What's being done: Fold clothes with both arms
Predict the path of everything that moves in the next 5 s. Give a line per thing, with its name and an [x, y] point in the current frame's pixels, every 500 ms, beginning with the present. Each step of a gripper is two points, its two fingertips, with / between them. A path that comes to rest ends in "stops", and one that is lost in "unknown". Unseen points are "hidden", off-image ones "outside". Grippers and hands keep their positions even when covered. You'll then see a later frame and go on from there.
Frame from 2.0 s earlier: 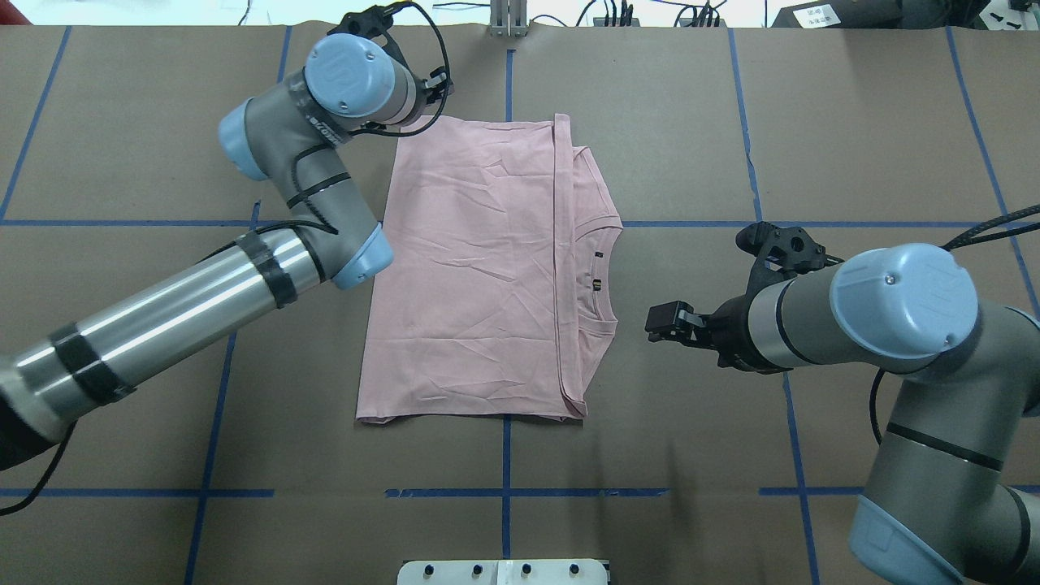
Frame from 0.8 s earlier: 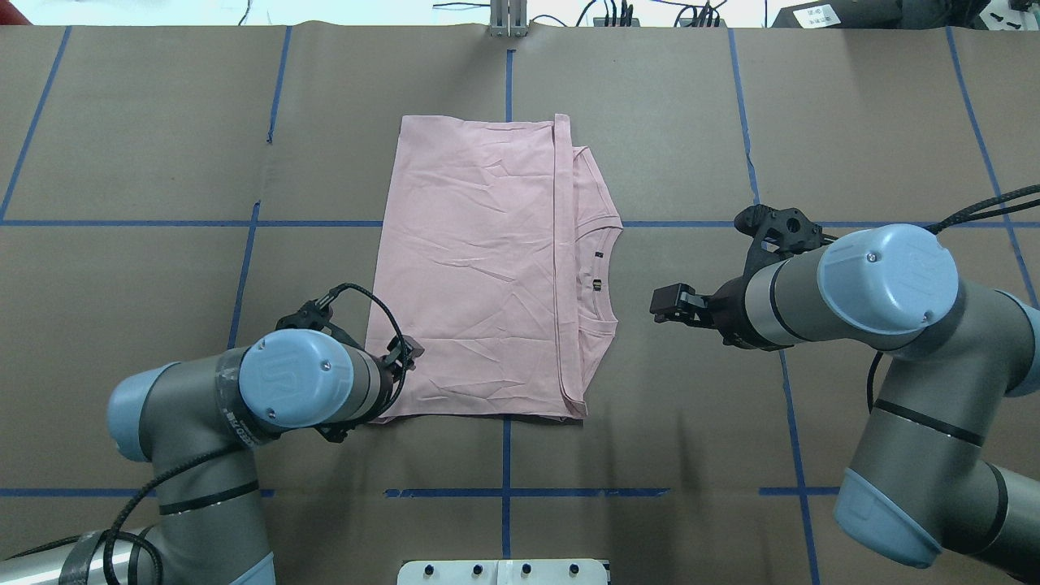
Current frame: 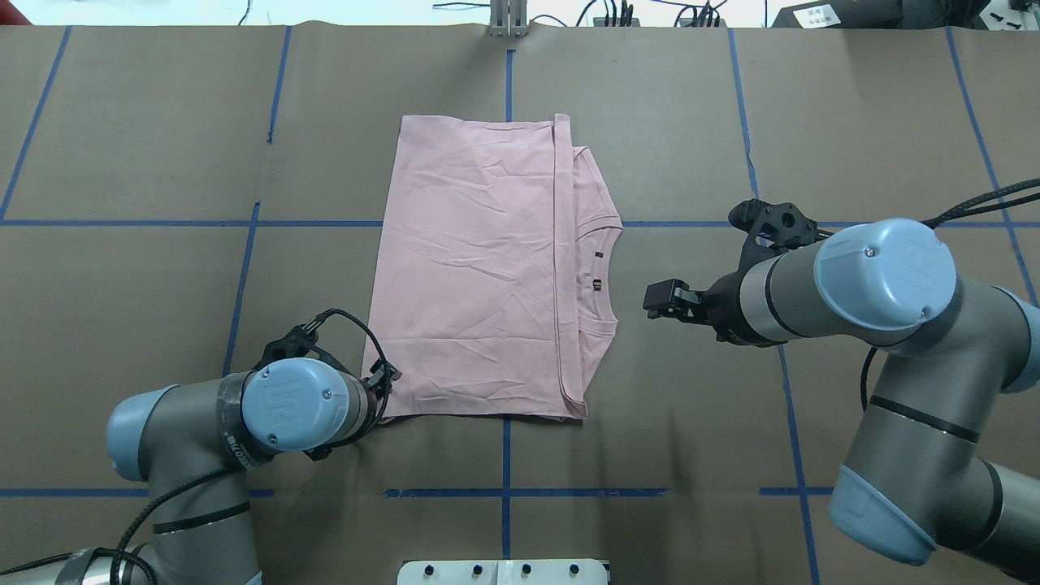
robot's left gripper: [345, 429]/[385, 386] [360, 417]/[376, 400] [376, 408]/[377, 407] [381, 401]/[382, 400] stops
robot's right gripper: [652, 312]/[715, 332] [653, 311]/[716, 331] [653, 312]/[715, 333] [605, 322]/[663, 348] [576, 360]/[631, 391] [572, 381]/[626, 410] [565, 385]/[619, 413] [561, 385]/[611, 411] [558, 385]/[607, 409] [569, 391]/[594, 404] [579, 396]/[581, 397]

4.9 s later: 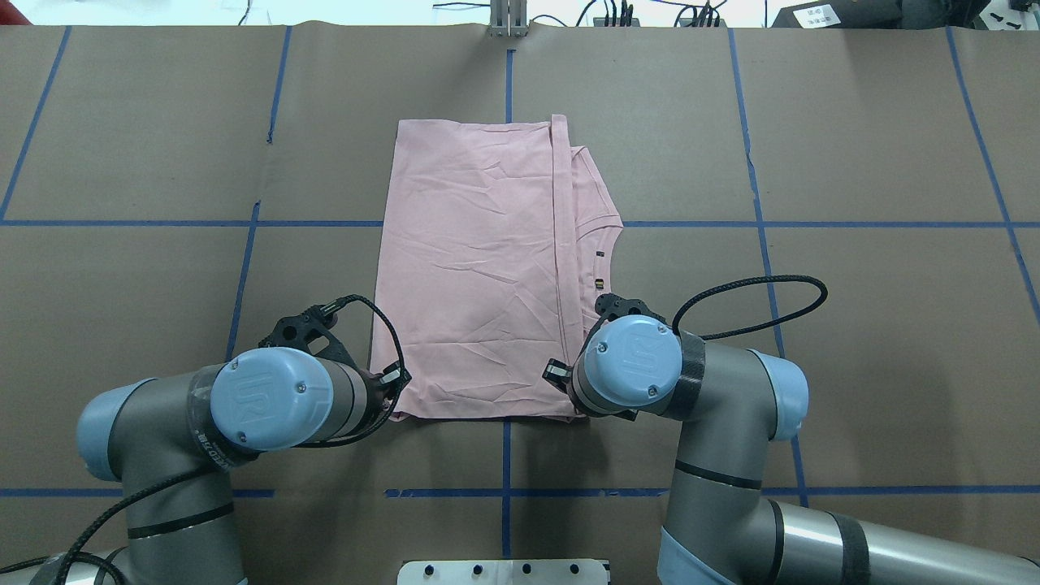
pink T-shirt: [491, 271] [491, 271] [493, 298] [492, 321] [488, 328] [486, 311] [486, 283] [489, 256] stops
robot's left gripper: [381, 400]/[383, 399] [383, 402]/[384, 401] [395, 424]/[397, 423] [399, 505]/[401, 504] [381, 443]/[383, 442] [373, 351]/[374, 350] [362, 240]/[364, 239] [309, 160]/[338, 144] [268, 140]/[321, 115] [105, 102]/[166, 92] outside
robot's right gripper: [580, 396]/[582, 397] [575, 391]/[577, 392] [589, 408]/[592, 409] [596, 458]/[598, 459] [588, 398]/[590, 398] [565, 309]/[567, 310] [558, 228]/[560, 229] [557, 145]/[574, 153] [615, 97]/[665, 113] [796, 99]/[857, 101] [1030, 150]/outside

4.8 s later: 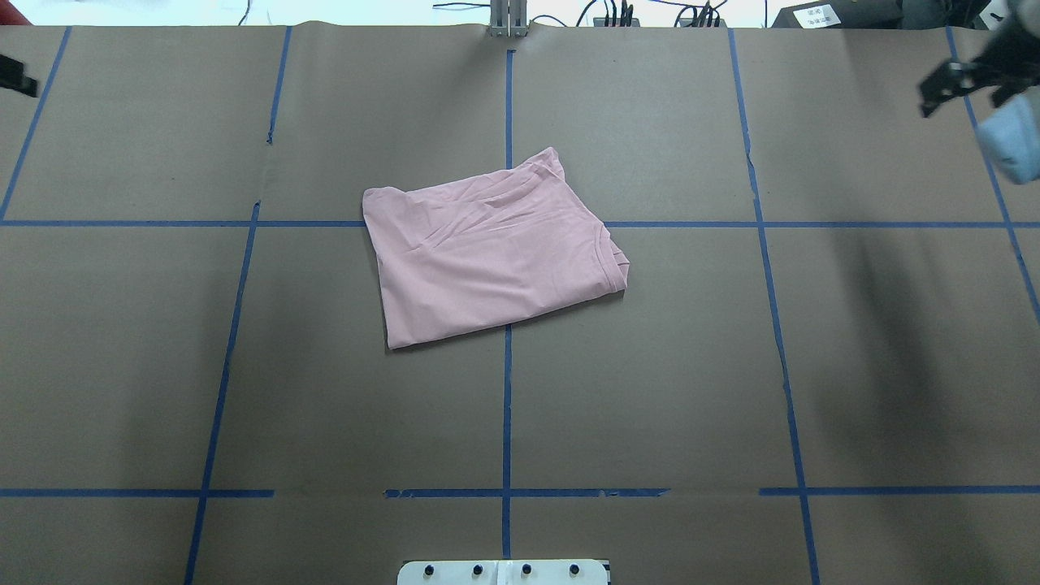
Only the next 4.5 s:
robot's left gripper: outside/[27, 92] outside outside outside outside outside outside outside outside outside
robot's right gripper: [935, 117]/[999, 108] outside outside outside outside outside stops

